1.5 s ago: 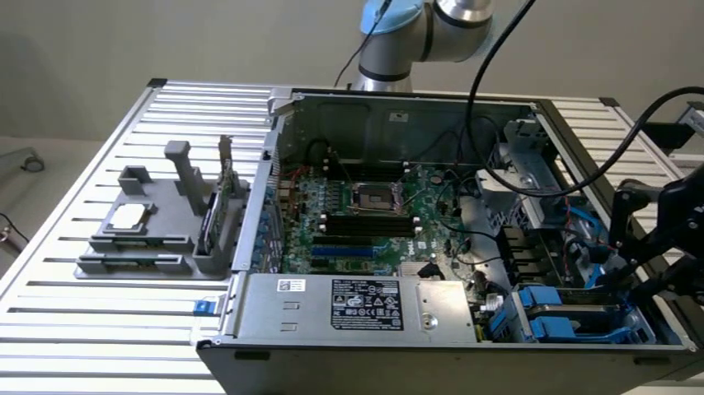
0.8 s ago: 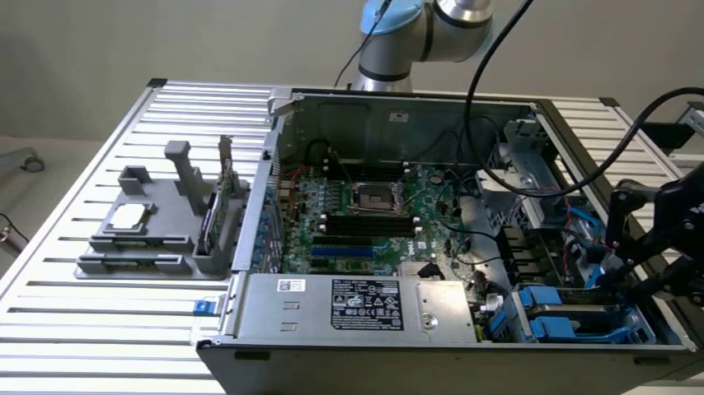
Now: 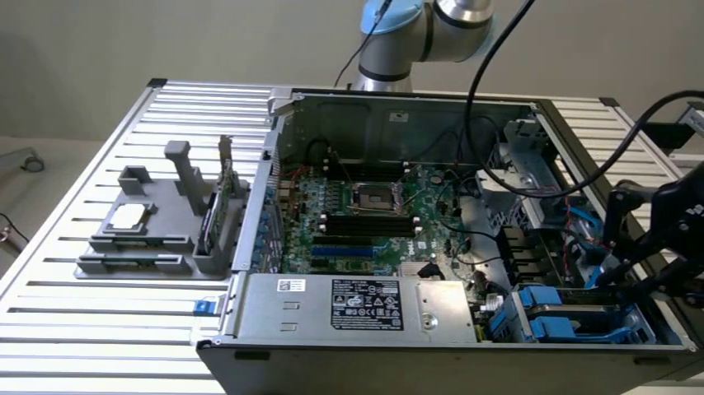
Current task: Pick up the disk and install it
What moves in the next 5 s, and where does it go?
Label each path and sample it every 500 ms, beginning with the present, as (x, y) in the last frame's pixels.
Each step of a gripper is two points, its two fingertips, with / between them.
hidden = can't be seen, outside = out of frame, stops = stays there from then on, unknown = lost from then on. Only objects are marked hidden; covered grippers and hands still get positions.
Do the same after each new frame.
gripper: (621, 300)/(601, 284) (619, 300)/(600, 284) (613, 295)/(604, 287) (611, 294)/(605, 288) (608, 294)/(602, 288) (605, 291)/(599, 286) (602, 288)/(596, 282) (598, 286)/(593, 280) (595, 284)/(590, 279) (592, 282)/(587, 276) (590, 280)/(585, 274)

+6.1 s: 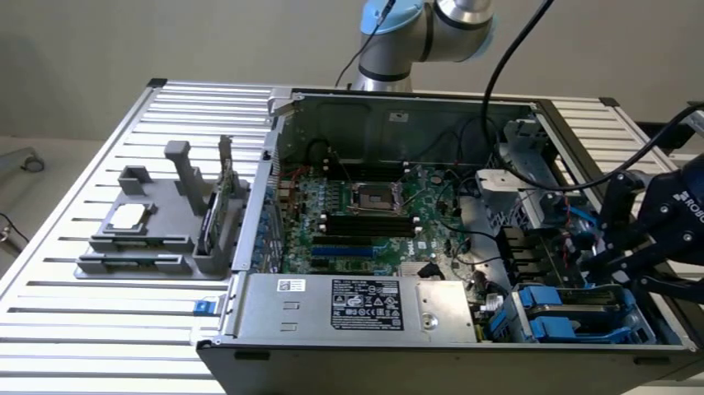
gripper: (591, 279)/(587, 272) (594, 286)/(590, 280) (596, 289)/(592, 283) (595, 288)/(592, 281) (595, 288)/(591, 281) (596, 292)/(593, 286) (591, 292)/(588, 286) stops

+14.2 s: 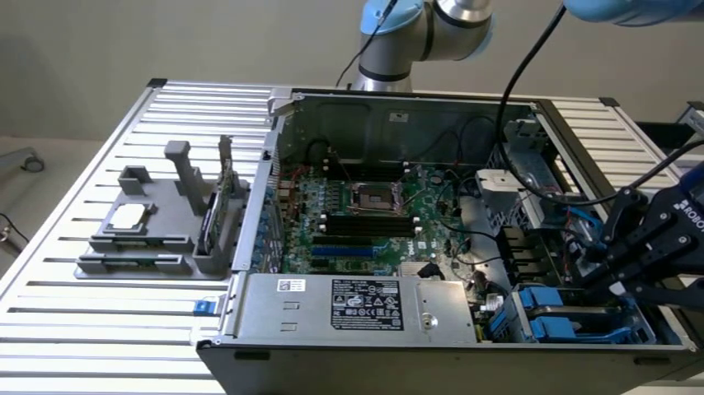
gripper: (589, 298)/(586, 292) (589, 299)/(586, 293) (592, 305)/(585, 290) (599, 311)/(584, 279) (604, 309)/(587, 274) (608, 306)/(590, 270) (614, 301)/(595, 265) (619, 297)/(599, 260) (619, 297)/(599, 260) (606, 305)/(587, 267) (575, 311)/(558, 271)

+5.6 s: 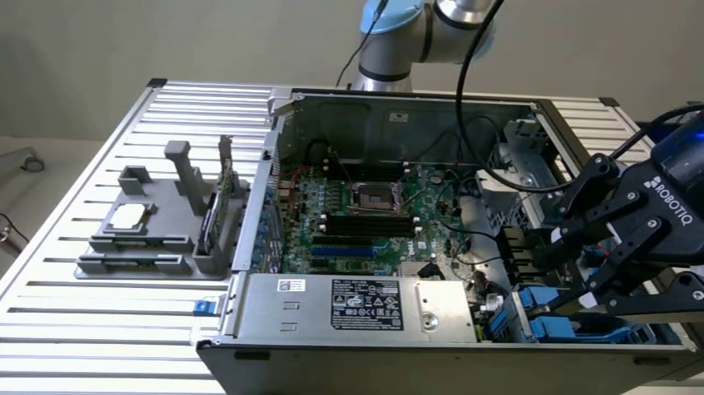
gripper: (556, 311)/(540, 271) (556, 311)/(540, 271) (556, 311)/(540, 271) (555, 308)/(539, 269) (549, 299)/(535, 262) (555, 289)/(540, 253) (571, 284)/(555, 249) (578, 280)/(562, 245) (578, 274)/(562, 240) (583, 272)/(567, 238) (590, 269)/(574, 236)

